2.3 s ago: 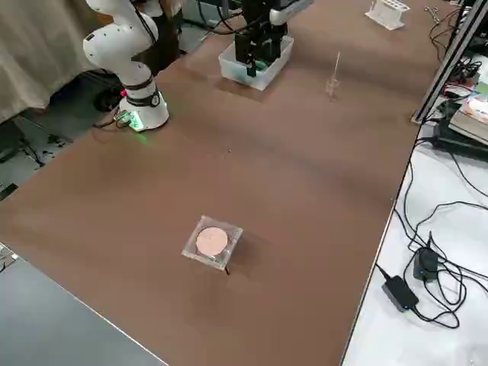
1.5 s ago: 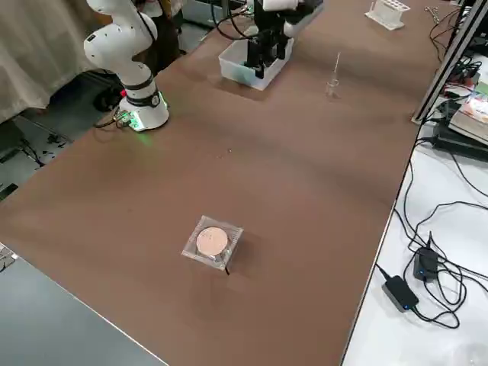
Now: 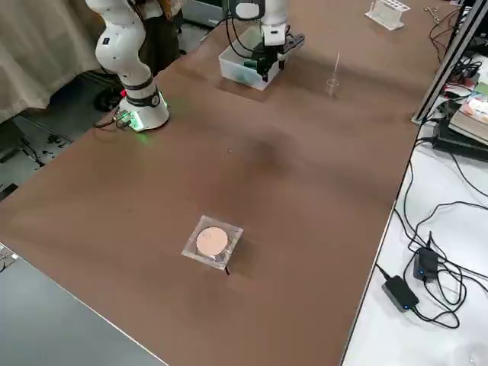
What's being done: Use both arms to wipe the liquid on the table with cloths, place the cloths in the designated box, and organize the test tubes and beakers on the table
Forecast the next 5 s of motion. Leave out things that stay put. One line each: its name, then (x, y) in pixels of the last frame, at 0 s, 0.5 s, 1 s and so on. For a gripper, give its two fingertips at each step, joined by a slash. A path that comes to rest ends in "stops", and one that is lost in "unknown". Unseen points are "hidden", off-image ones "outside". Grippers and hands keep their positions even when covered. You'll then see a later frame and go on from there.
dark green cloth: (266, 56) (266, 56) (266, 56) (266, 56) (266, 56) (266, 56) (287, 38) (311, 26) (336, 16) (333, 22) (330, 28)
robot's left gripper: (283, 4)/outside (267, 26)/(280, 22) (261, 41)/(273, 37) (260, 50)/(271, 45) (266, 51)/(269, 50) (270, 47)/(271, 46) (287, 31)/(287, 30) (319, 12)/(320, 11) (339, 7)/(339, 6) (336, 15)/(337, 14) (326, 26)/(327, 25)
robot's right gripper: (266, 81)/(280, 69) (261, 80)/(275, 69) (260, 84)/(274, 73) (259, 85)/(273, 75) (260, 84)/(275, 73) (260, 82)/(275, 72) (252, 67)/(268, 59) (243, 59)/(257, 52) (245, 72)/(258, 65) (253, 76)/(260, 73) (257, 74)/(258, 74)

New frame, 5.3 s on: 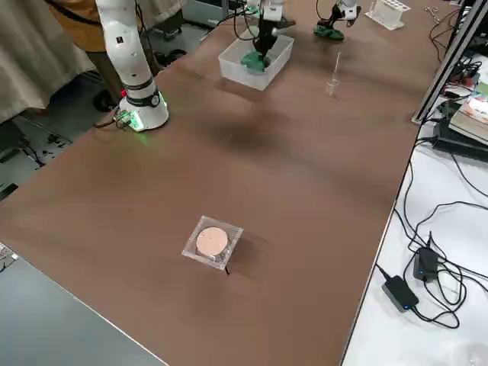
green cloth: (255, 62) (256, 80) (257, 98) (251, 120) (242, 139) (226, 153) (216, 162) (226, 148) (233, 133) (238, 118) (243, 99)
dark green cloth: (329, 32) (332, 24) (335, 15) (333, 26) (328, 29) (319, 20) (306, 16) (279, 25) (267, 35) (265, 46) (264, 55)
robot's left gripper: (326, 27)/(327, 26) (329, 17)/(330, 17) (334, 11)/(335, 10) (335, 20)/(335, 19) (328, 34)/(329, 34) (329, 23)/(329, 22) (309, 1)/(309, 0) (274, 10)/(274, 9) (267, 22)/(272, 17) (284, 20)/(292, 9) (323, 28)/(328, 20)
robot's right gripper: (261, 61)/(262, 60) (269, 65)/(270, 65) (265, 93)/(266, 92) (265, 122)/(266, 122) (241, 145)/(242, 144) (207, 163)/(208, 162) (232, 155)/(232, 154) (246, 131)/(247, 129) (221, 163)/(221, 162) (226, 156)/(227, 154) (253, 88)/(254, 87)

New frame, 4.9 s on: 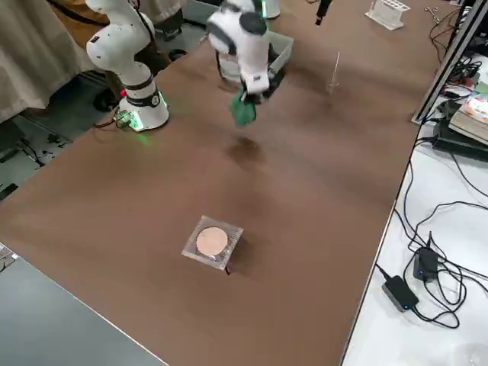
green cloth: (242, 107) (246, 70) (250, 47) (254, 74) stops
robot's left gripper: (318, 24)/(323, 16) (337, 44)/(339, 39) (342, 56)/(342, 53) (341, 63)/(340, 61) (340, 66)/(339, 64) stops
robot's right gripper: (251, 103)/(252, 102) (254, 49)/(255, 48) (250, 40)/(256, 35) (267, 48)/(284, 34) (287, 91)/(295, 68) (295, 120)/(291, 96) (313, 117)/(299, 99) (327, 104)/(308, 94) (335, 93)/(316, 87) (338, 94)/(319, 88) (340, 94)/(321, 88)

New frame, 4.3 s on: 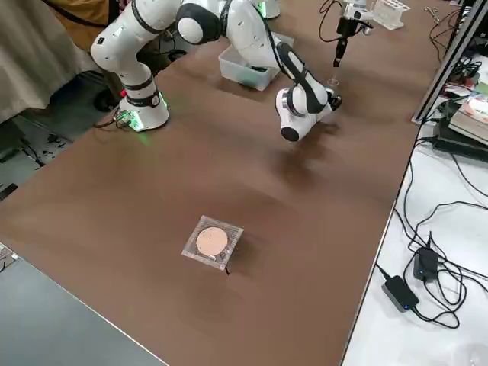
thin glass test tube: (334, 73) (334, 73) (335, 73) (335, 72) (348, 54) (361, 35) (369, 24) hidden hidden hidden hidden
robot's left gripper: (336, 66)/(335, 64) (336, 67)/(336, 65) (337, 67)/(336, 66) (337, 67)/(337, 66) (342, 60)/(342, 60) (355, 36)/(354, 35) (384, 8)/(383, 6) outside outside outside outside
robot's right gripper: (337, 94)/(318, 88) (340, 94)/(321, 88) (341, 94)/(322, 88) (342, 95)/(323, 88) (342, 94)/(323, 87) (341, 87)/(323, 80) (339, 93)/(322, 86) (340, 90)/(323, 83) (342, 90)/(324, 83) stops

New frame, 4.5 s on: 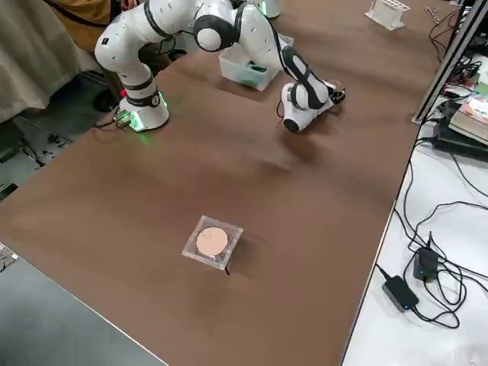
small glass beaker: (333, 89) (333, 89) (334, 89) (335, 89) (341, 91) (348, 92) (345, 105) (336, 126) (328, 146) (292, 159) (255, 172)
robot's right gripper: (343, 88)/(326, 81) (342, 88)/(327, 82) (342, 85)/(333, 81) (342, 85)/(335, 82) (345, 84)/(338, 81) (352, 86)/(346, 83) (356, 101)/(349, 98) (356, 123)/(349, 120) (339, 149)/(332, 145) (311, 168)/(304, 162) (268, 176)/(261, 167)

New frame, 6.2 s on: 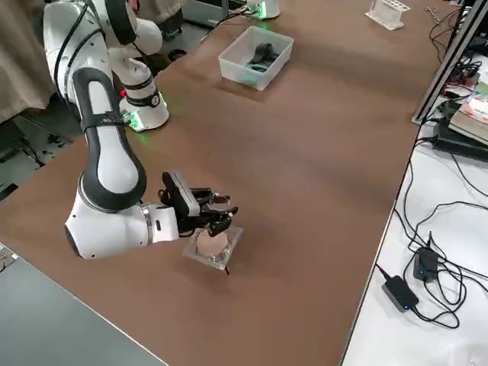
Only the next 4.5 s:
small glass beaker: (222, 207) (218, 217) (215, 228) (212, 234) stops
robot's right gripper: (238, 209)/(230, 198) (233, 222)/(226, 211) (231, 231)/(224, 219) (226, 236)/(214, 215) (220, 234)/(205, 209) (199, 222)/(183, 193) (215, 198)/(197, 169) (262, 145)/(241, 115) (297, 117)/(283, 87) (298, 94)/(300, 69)

